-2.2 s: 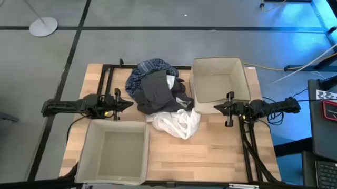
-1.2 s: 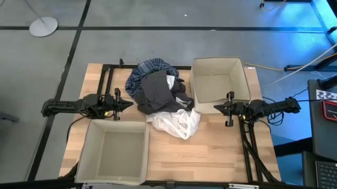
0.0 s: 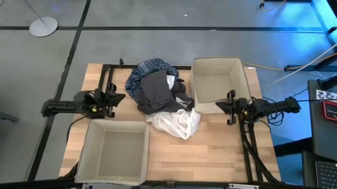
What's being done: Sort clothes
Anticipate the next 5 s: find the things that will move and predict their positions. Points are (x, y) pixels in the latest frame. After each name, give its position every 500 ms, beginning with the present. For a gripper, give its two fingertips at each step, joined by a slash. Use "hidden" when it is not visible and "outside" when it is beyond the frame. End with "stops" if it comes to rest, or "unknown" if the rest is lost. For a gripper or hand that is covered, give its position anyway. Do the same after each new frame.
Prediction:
dark gray garment: (162, 94) (162, 94) (162, 94) (162, 94) (162, 94) (162, 95) (162, 95) (162, 96) (163, 96) (164, 91) (162, 75)
robot's left gripper: (125, 95)/(125, 95) (132, 81)/(132, 81) (147, 65)/(148, 65) (148, 57)/(153, 64) (151, 61)/(158, 69) (154, 71)/(160, 80) (158, 79)/(161, 87) (157, 88)/(160, 95) (161, 91)/(161, 92) (164, 79)/(164, 80) (155, 55)/(155, 56)

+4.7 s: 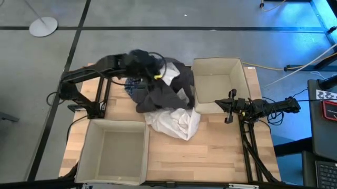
dark gray garment: (164, 88) (161, 67) (150, 74) (138, 88) (124, 111) (121, 124) (124, 133) stops
robot's left gripper: (161, 70)/(162, 71) (146, 41)/(146, 42) (116, 27)/(117, 28) (115, 60)/(115, 61) (103, 83)/(103, 84) (112, 99)/(112, 100) (120, 120)/(120, 121) (121, 127)/(122, 128) (126, 131)/(127, 132) (125, 127)/(128, 132) (121, 129)/(125, 135)

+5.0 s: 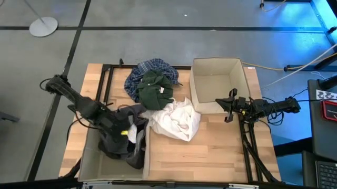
robot's left gripper: (121, 129)/(125, 135) (124, 111)/(128, 116) (128, 126)/(132, 131) (127, 129)/(131, 135) (127, 128)/(131, 134) (125, 132)/(128, 138) (125, 105)/(129, 110) (130, 92)/(135, 97) (142, 101)/(146, 106) (139, 106)/(143, 111) (140, 109)/(140, 109)

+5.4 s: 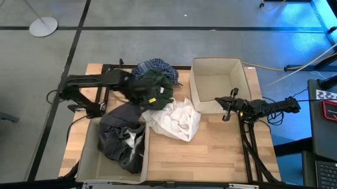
dark gray garment: (122, 137) (122, 141) (122, 144) (122, 146) (123, 145) stops
robot's left gripper: (140, 100)/(140, 100) (129, 119)/(129, 119) (124, 140)/(124, 140) (127, 141)/(128, 142) (128, 140)/(130, 144) (131, 137)/(133, 140) (140, 100)/(140, 106) (149, 69)/(152, 76) (154, 58)/(158, 64) (152, 72)/(156, 77) (154, 80)/(157, 85)

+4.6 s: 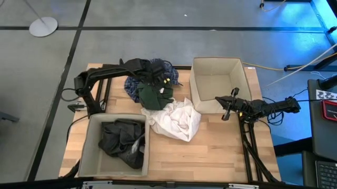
dark green shirt: (155, 91) (155, 92) (155, 92) (155, 92) (155, 92) (155, 93) (155, 93) (156, 92) (157, 89) (165, 82) (148, 68)
robot's left gripper: (152, 75)/(155, 80) (153, 81)/(156, 86) (152, 86)/(155, 92) (154, 85)/(157, 90) (154, 86)/(156, 91) (152, 90)/(154, 95) (153, 93)/(153, 94) (157, 87)/(157, 87) (167, 78)/(167, 78) (165, 59)/(165, 59) (134, 42)/(134, 43)

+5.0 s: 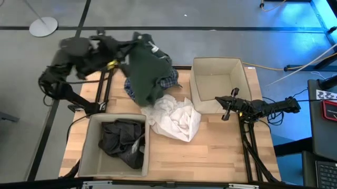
dark green shirt: (148, 68) (134, 96) (133, 109) (132, 117) (131, 119) (130, 120) stops
robot's left gripper: (134, 42)/(134, 43) (119, 75)/(119, 76) (125, 110)/(125, 110) (126, 132)/(126, 132) (128, 133)/(130, 136) (123, 131)/(126, 134) (135, 95)/(136, 102) (156, 86)/(158, 93) (161, 93)/(163, 99) (155, 100)/(157, 106) (154, 106)/(155, 111)

